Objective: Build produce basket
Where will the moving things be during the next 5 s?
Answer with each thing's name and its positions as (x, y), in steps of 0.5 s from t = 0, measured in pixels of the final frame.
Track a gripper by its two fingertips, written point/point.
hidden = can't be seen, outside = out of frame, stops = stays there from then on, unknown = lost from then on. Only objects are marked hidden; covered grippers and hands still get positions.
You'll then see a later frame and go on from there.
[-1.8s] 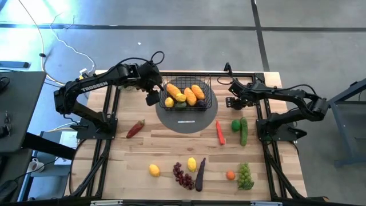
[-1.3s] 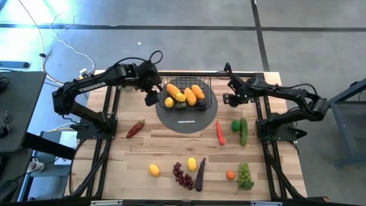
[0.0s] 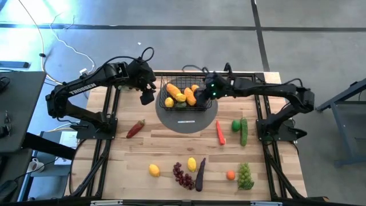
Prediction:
robot's left gripper: (152, 83)/(155, 91) (152, 83)/(155, 92) (151, 81)/(154, 91) (151, 93)/(152, 103) (156, 114)/(153, 125) (158, 135)/(153, 146) (156, 151)/(149, 161) (157, 163)/(149, 172) (158, 168)/(150, 176) (156, 169)/(152, 175) (158, 155)/(155, 161)

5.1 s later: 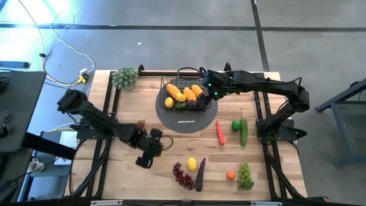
yellow lemon: hidden (165, 122) (168, 100) (170, 92) stops
robot's left gripper: (159, 149)/(157, 155) (165, 118)/(164, 124) (168, 98)/(168, 104) (170, 87)/(171, 93) (171, 88)/(172, 97) (170, 84)/(172, 94) (172, 79)/(173, 89) (170, 77)/(173, 87) (171, 77)/(173, 87) (168, 76)/(171, 86) (159, 79)/(162, 89)
robot's right gripper: (200, 100)/(208, 94) (200, 101)/(209, 96) (201, 101)/(211, 98) (212, 109)/(223, 106) (223, 115)/(235, 115) (230, 125)/(242, 126) (229, 126)/(240, 126) (231, 125)/(241, 125) (232, 127)/(240, 126) (229, 125)/(234, 125) (217, 113)/(222, 112)

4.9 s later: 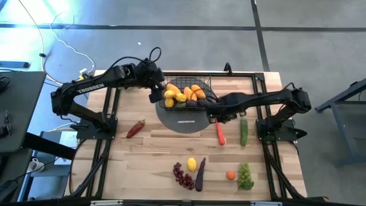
green lime: hidden hidden (186, 92) (185, 92) (178, 92) (175, 93) (174, 95) (172, 103) stops
robot's left gripper: (161, 78)/(164, 88) (152, 82)/(156, 92) (143, 85)/(147, 95) (144, 85)/(148, 95) (144, 85)/(148, 95) (142, 91)/(146, 100) (138, 106)/(142, 115) (133, 116)/(138, 123) (133, 118)/(139, 126) (132, 123)/(139, 130) (131, 125)/(137, 131)
robot's right gripper: (221, 117)/(226, 116) (199, 100)/(203, 98) (185, 93)/(189, 92) (185, 93)/(188, 92) (176, 95)/(179, 93) (173, 96)/(177, 93) (174, 97)/(178, 94) (174, 96)/(179, 92) (175, 95)/(179, 92) (178, 86)/(182, 82) (179, 84)/(183, 80)

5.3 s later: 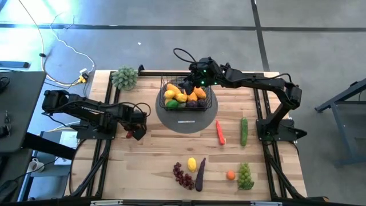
dark red chili pepper: (134, 129) (139, 129) (149, 118) (158, 107) (168, 96) (172, 87) (173, 85) (184, 85) (194, 88) (200, 96) (198, 97)
robot's left gripper: (132, 128)/(137, 133) (140, 132)/(141, 133) (151, 125)/(152, 126) (161, 114)/(162, 115) (169, 100)/(170, 101) (175, 91)/(175, 92) (174, 87)/(176, 89) (172, 80)/(175, 85) (169, 79)/(173, 85) (168, 81)/(171, 88) (167, 82)/(170, 89)
robot's right gripper: (179, 85)/(183, 80) (179, 84)/(183, 80) (178, 86)/(183, 82) (177, 93)/(181, 89) (174, 92)/(177, 89) (172, 84)/(174, 82) (172, 82)/(173, 81) (180, 84)/(182, 84) (192, 85)/(194, 84) (198, 90)/(200, 90) (197, 90)/(202, 88)

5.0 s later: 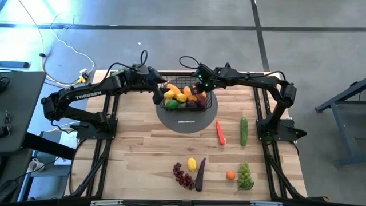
green cucumber: (244, 132) (244, 132) (244, 132) (244, 132) (244, 132) (244, 132) (244, 132) (244, 132) (243, 132) (236, 130) (226, 111)
robot's left gripper: (167, 82)/(170, 89) (164, 84)/(167, 92) (159, 83)/(162, 91) (157, 83)/(160, 91) (157, 83)/(160, 91) (158, 82)/(161, 90) (159, 79)/(162, 87) (158, 78)/(162, 86) (158, 78)/(162, 86) (156, 78)/(159, 86) (151, 73)/(155, 81)
robot's right gripper: (197, 90)/(202, 88) (196, 89)/(201, 89) (195, 95)/(200, 94) (203, 114)/(209, 113) (220, 124)/(227, 122) (235, 129)/(243, 127) (241, 132)/(249, 131) (241, 134)/(249, 134) (241, 136)/(246, 137) (233, 135)/(236, 135) (224, 117)/(227, 118)

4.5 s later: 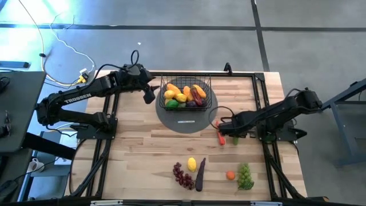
green cucumber: (236, 130) (226, 111) (215, 92) (203, 77) (196, 85) (198, 90) stops
robot's left gripper: (156, 78)/(159, 86) (151, 73)/(155, 81) (148, 69)/(154, 75) (149, 68)/(154, 75) (149, 69)/(155, 75) (150, 69)/(155, 75) (149, 69)/(154, 76) (150, 71)/(155, 78) (152, 81)/(156, 87) (159, 98)/(161, 104) (160, 116)/(162, 122)
robot's right gripper: (233, 135)/(236, 135) (224, 117)/(227, 118) (212, 97)/(214, 97) (201, 81)/(204, 80) (196, 91)/(199, 90) (196, 95)/(201, 93) (195, 90)/(202, 89) (192, 91)/(199, 88) (187, 106)/(194, 104) (191, 124)/(198, 121) (198, 141)/(205, 136)

